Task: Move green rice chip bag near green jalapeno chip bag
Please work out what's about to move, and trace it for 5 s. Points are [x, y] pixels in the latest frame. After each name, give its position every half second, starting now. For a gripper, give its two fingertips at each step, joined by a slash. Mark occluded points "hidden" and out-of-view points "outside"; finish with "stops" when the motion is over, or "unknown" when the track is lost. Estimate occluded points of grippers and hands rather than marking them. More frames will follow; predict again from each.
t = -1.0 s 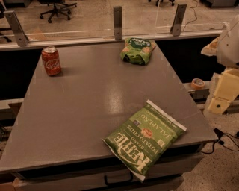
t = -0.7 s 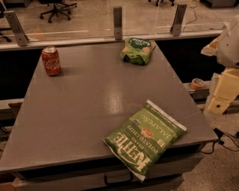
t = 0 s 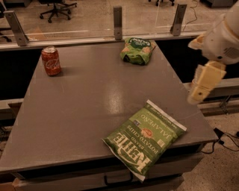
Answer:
green rice chip bag: [138, 51] [138, 51] [138, 51] [138, 51] [138, 51] [138, 51] [138, 51] [137, 51] [136, 50] [133, 44] [126, 32]
robot gripper: [192, 102]/[189, 46] [176, 90]/[177, 39] [160, 79]/[165, 33] [146, 70]/[155, 30] [137, 65]/[149, 35] [130, 61]/[144, 39] [129, 59]/[142, 41] [128, 57]/[140, 43] [129, 56]/[137, 48] [131, 48]/[135, 44] [129, 36]/[132, 30]

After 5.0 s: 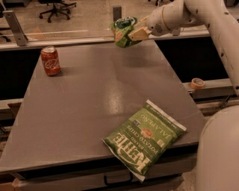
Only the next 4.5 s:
green rice chip bag: [126, 32] [124, 40] [117, 53] [120, 68] [125, 74] [128, 76] [130, 78] [132, 79] stops
robot gripper: [129, 36]/[132, 30] [128, 43]/[131, 37] [123, 56]/[125, 49] [130, 69]/[129, 61] [138, 77]/[135, 68] [142, 82]/[138, 70] [147, 87]/[142, 72] [155, 92]/[146, 72] [170, 97]/[151, 65] [182, 92]/[164, 56]

